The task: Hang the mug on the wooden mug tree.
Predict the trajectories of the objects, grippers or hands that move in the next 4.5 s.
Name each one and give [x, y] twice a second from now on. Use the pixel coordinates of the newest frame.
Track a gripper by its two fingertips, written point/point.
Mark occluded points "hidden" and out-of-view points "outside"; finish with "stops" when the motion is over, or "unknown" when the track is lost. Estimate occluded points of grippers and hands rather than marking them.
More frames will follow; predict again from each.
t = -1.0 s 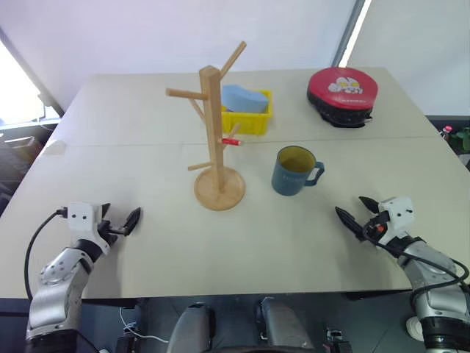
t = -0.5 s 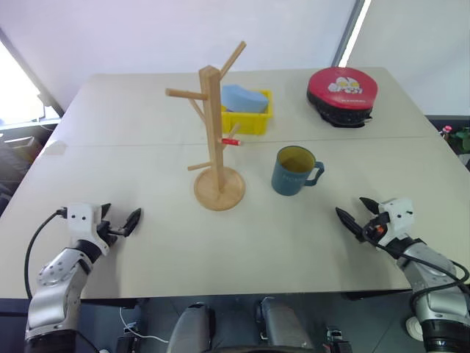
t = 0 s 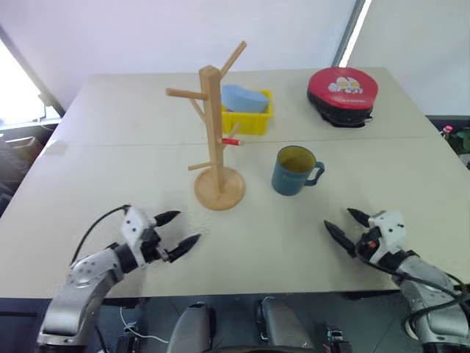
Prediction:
blue mug with yellow interior: [295, 171] [295, 171] [294, 170] [280, 179] [252, 194] [238, 175] [229, 168] [224, 165] [228, 170] [227, 170]
left gripper: [181, 212]/[201, 235] [214, 207]/[232, 237] [216, 205]/[233, 235] [203, 201]/[222, 228] [184, 191]/[204, 216] [182, 184]/[202, 209] [175, 164]/[194, 193] [177, 163]/[195, 193] [172, 162]/[192, 190] [153, 161]/[177, 181]
right gripper: [324, 220]/[347, 208] [311, 182]/[339, 171] [307, 179]/[329, 172] [295, 177]/[305, 173] [271, 174]/[272, 170] [258, 150]/[259, 146] [248, 142]/[249, 138] [240, 140]/[243, 132] [249, 148]/[259, 130] [297, 158]/[310, 145]

